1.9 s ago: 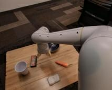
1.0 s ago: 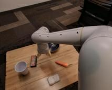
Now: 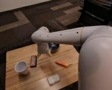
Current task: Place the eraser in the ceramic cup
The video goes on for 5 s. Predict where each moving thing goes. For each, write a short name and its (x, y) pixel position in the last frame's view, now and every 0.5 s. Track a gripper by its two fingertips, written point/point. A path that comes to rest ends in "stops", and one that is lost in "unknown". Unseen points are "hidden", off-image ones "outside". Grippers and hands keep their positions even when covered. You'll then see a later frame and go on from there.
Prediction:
robot gripper: (38, 58)/(51, 57) (38, 58)/(51, 57) (38, 58)/(51, 57) (38, 57)/(51, 55) (39, 56)/(51, 54) (37, 54)/(48, 50) (34, 53)/(44, 47) (31, 55)/(41, 48) (26, 59)/(37, 54) (26, 60)/(38, 56) (28, 62)/(39, 58)

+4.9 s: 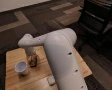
black eraser with orange label: (34, 61) (34, 61) (34, 61) (34, 61) (33, 61) (28, 61) (26, 60) (30, 59) (31, 58) (27, 55) (24, 52)
robot gripper: (28, 61)/(39, 58) (29, 63)/(38, 58) (30, 62)/(38, 58) (30, 61)/(37, 57) (29, 61)/(35, 57) (23, 60)/(29, 56) (21, 58)/(26, 54) (25, 57)/(30, 53) (26, 56)/(31, 52) (22, 53)/(27, 50) (18, 51)/(24, 47)

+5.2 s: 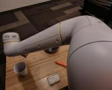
black eraser with orange label: (21, 52) (18, 54) (15, 59) (12, 61) (16, 57) (14, 59) (14, 61) (14, 63) (15, 66) (16, 66) (16, 66)
robot gripper: (15, 50)/(20, 47) (7, 52)/(14, 48) (2, 57)/(9, 53) (1, 61)/(5, 55) (4, 56)/(10, 51) (1, 58)/(8, 53) (1, 60)/(7, 55) (1, 62)/(8, 56) (3, 64)/(9, 59) (5, 64)/(10, 59) (5, 64)/(10, 59)

